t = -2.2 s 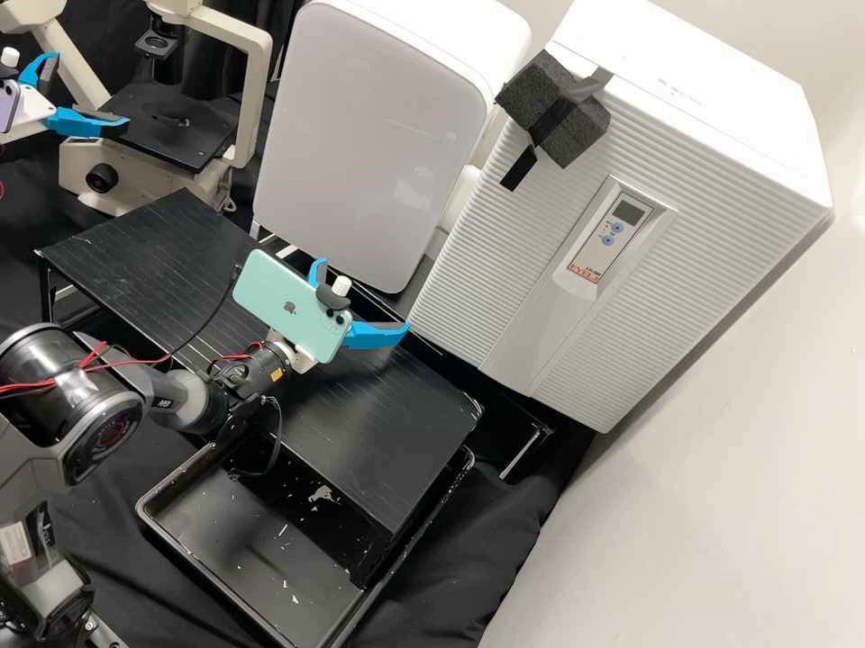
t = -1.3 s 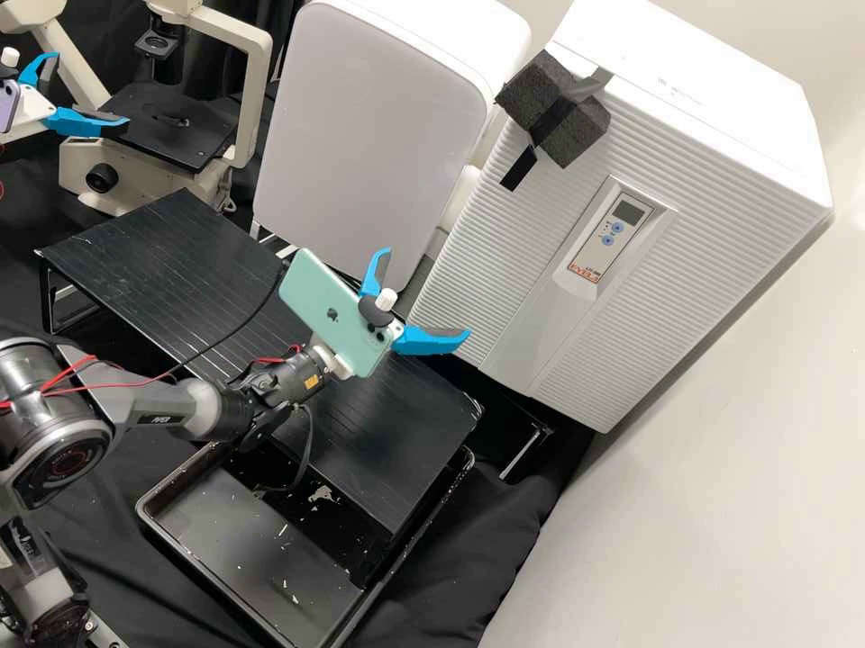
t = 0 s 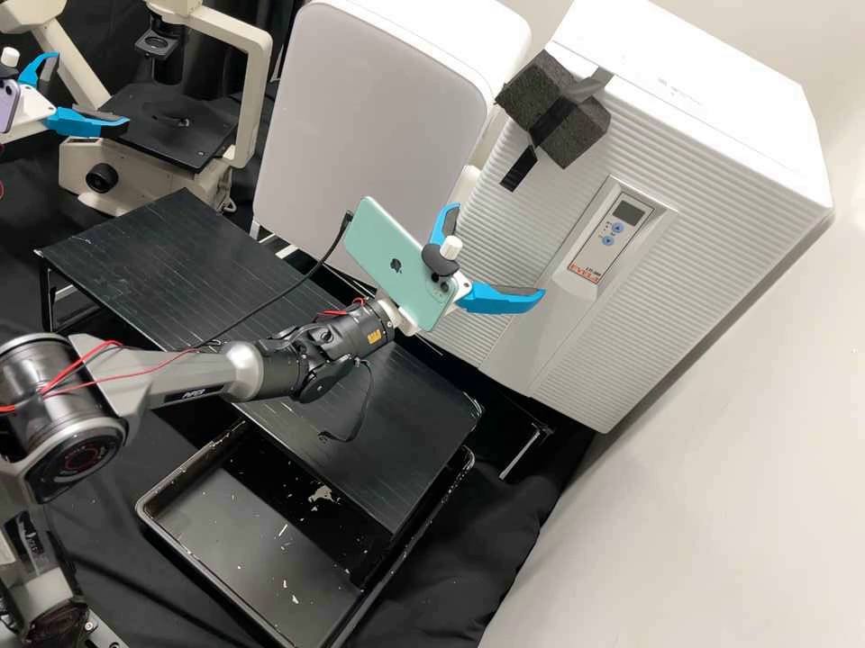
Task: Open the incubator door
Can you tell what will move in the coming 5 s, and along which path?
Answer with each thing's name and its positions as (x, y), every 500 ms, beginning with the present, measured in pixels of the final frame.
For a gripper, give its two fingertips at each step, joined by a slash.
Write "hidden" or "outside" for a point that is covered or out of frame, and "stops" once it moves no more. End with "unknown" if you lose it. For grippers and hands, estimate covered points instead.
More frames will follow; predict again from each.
robot's right gripper: (540, 298)/(456, 207) (535, 300)/(450, 200) (498, 235)/(394, 143) (551, 284)/(464, 189) (544, 276)/(456, 183) (536, 265)/(446, 175) (547, 286)/(461, 200) (549, 296)/(461, 208) (531, 264)/(491, 224) (523, 257)/(482, 218) (515, 252)/(474, 213)

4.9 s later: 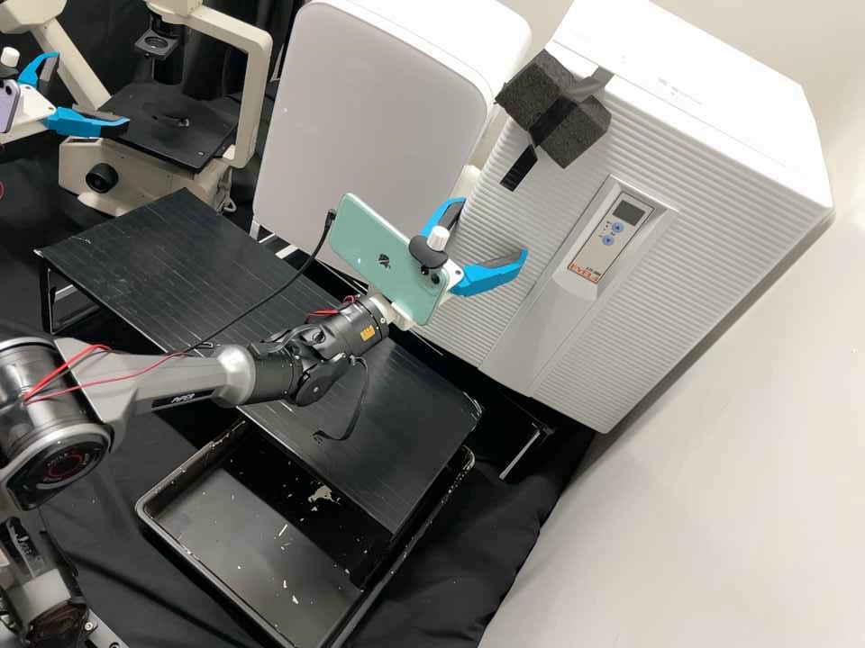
robot's right gripper: (516, 251)/(475, 213) (511, 249)/(470, 210) (507, 249)/(465, 210) (500, 260)/(459, 219) (516, 282)/(423, 191) (523, 251)/(429, 164) (512, 244)/(474, 205) (515, 248)/(477, 207) (513, 249)/(475, 208) (511, 252)/(472, 212) (505, 254)/(465, 214)

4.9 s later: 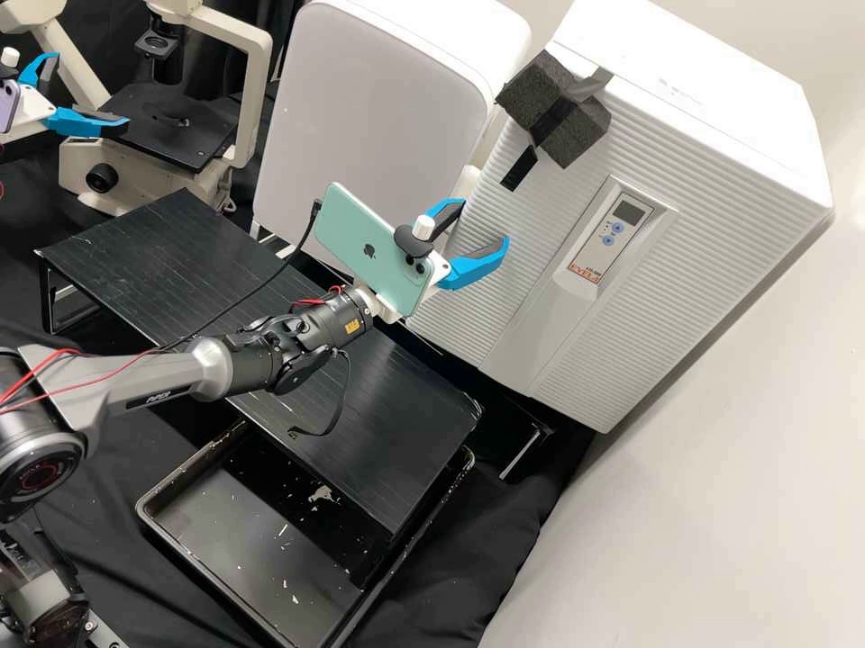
robot's right gripper: (505, 253)/(466, 213) (509, 280)/(458, 219) (473, 247)/(384, 148) (488, 248)/(412, 164) (506, 268)/(436, 179) (496, 264)/(427, 179) (498, 265)/(431, 178) (513, 275)/(449, 187) (507, 241)/(477, 201) (508, 240)/(478, 200) (503, 234)/(472, 195)

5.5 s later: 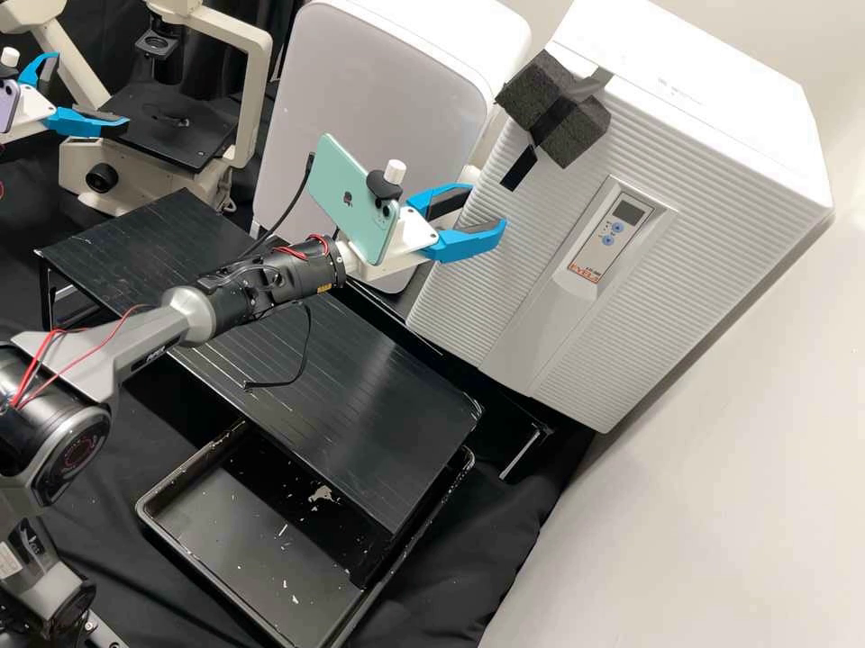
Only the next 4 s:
white ribbed incubator door: (596, 254) (596, 254) (596, 255) (595, 265) (596, 284) (606, 308) (620, 329) (632, 343) (645, 356)
robot's right gripper: (501, 230)/(468, 191) (498, 232)/(465, 194) (495, 236)/(462, 198) (490, 266)/(457, 225) (480, 322)/(452, 271) (489, 377)/(466, 318) (497, 477)/(477, 333) (491, 431)/(450, 296) (438, 298)/(335, 197)

